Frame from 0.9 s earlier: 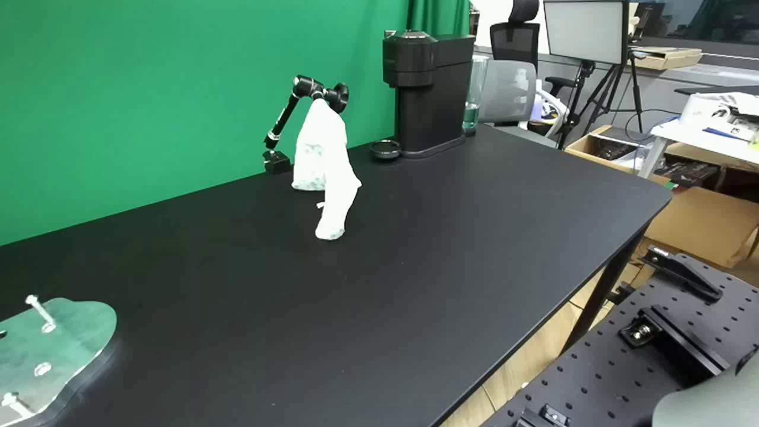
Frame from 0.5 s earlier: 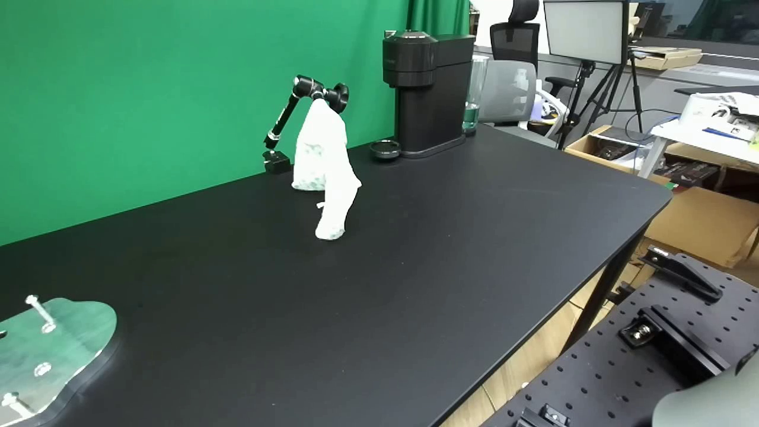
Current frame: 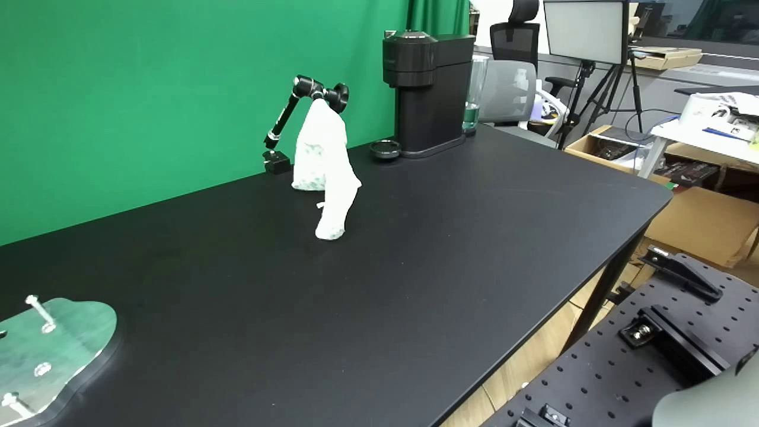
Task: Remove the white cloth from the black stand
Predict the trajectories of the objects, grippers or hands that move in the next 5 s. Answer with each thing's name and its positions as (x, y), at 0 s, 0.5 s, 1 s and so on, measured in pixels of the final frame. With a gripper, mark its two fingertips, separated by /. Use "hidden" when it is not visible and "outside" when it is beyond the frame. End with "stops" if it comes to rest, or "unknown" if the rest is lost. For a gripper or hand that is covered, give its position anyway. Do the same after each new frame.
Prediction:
white cloth: (326, 168) (326, 168) (326, 168) (326, 168) (326, 169) (327, 170) (329, 176) (332, 184) (362, 199) (397, 214) (402, 218)
gripper: outside outside/(447, 16) (437, 69)/(386, 84) (395, 119)/(348, 133) (360, 137)/(313, 147) (345, 149)/(313, 154) (330, 153)/(323, 154) (327, 145)/(327, 145) (373, 154)/(372, 154) (418, 184)/(417, 184) (427, 192)/(426, 192)

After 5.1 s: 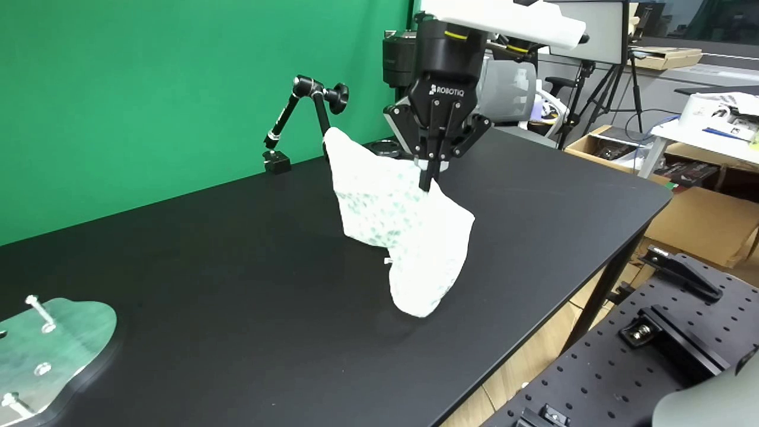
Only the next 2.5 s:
white cloth: (402, 218) (408, 222) (433, 217) (483, 194) (483, 151) (453, 164)
gripper: (427, 188)/(427, 188) (435, 206)/(434, 206) (468, 193)/(467, 193) (506, 138)/(505, 138) (507, 83)/(507, 83) (461, 93)/(460, 93)

